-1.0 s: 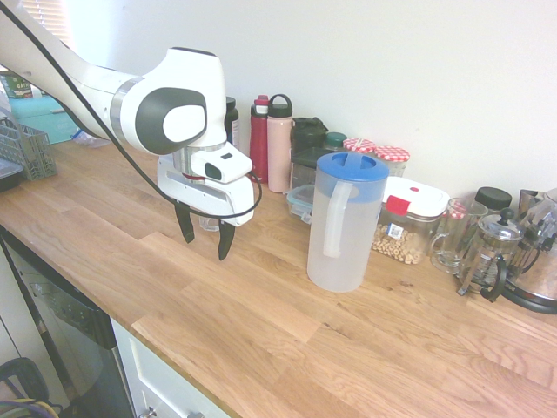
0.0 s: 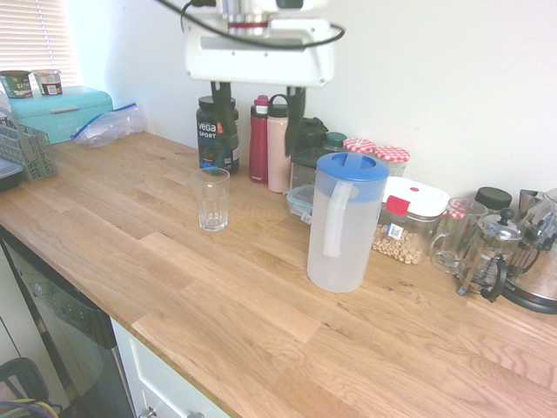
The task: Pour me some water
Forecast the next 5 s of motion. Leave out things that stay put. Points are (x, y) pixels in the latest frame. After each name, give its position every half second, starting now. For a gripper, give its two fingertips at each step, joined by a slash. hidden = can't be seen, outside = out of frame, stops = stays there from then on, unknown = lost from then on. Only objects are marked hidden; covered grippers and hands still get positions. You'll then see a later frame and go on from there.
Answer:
translucent pitcher with blue lid: (344, 221) (344, 221) (344, 221) (344, 221) (344, 221) (333, 201) (323, 180) (289, 156) (250, 149) (226, 160) (219, 176)
gripper: (301, 142)/(250, 137) (365, 177)/(309, 168) (360, 211)/(311, 200) (357, 219)/(315, 209) (349, 217)/(324, 211) (339, 214)/(334, 213) (339, 177)/(334, 176) (287, 123)/(282, 123) (259, 111)/(254, 112) (234, 118)/(229, 119) (224, 131)/(219, 132)

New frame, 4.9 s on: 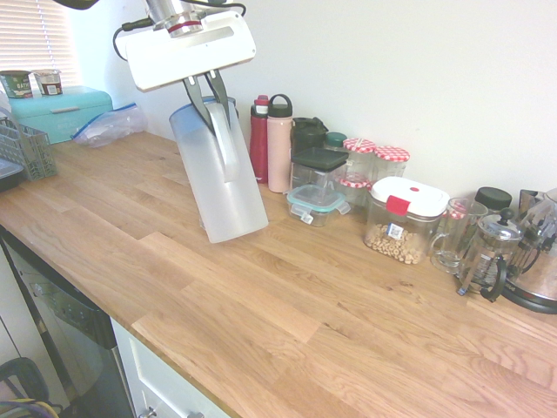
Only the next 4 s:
translucent pitcher with blue lid: (219, 171) (219, 189) (228, 199) (235, 202) (246, 190) (264, 166) (299, 186) (321, 208) (337, 231)
gripper: (226, 126)/(221, 128) (223, 140)/(219, 142) (231, 148)/(227, 150) (235, 149)/(231, 152) (241, 143)/(238, 145) (273, 119)/(268, 121) (322, 158)/(316, 159) (338, 202)/(333, 201) (340, 222)/(335, 221)

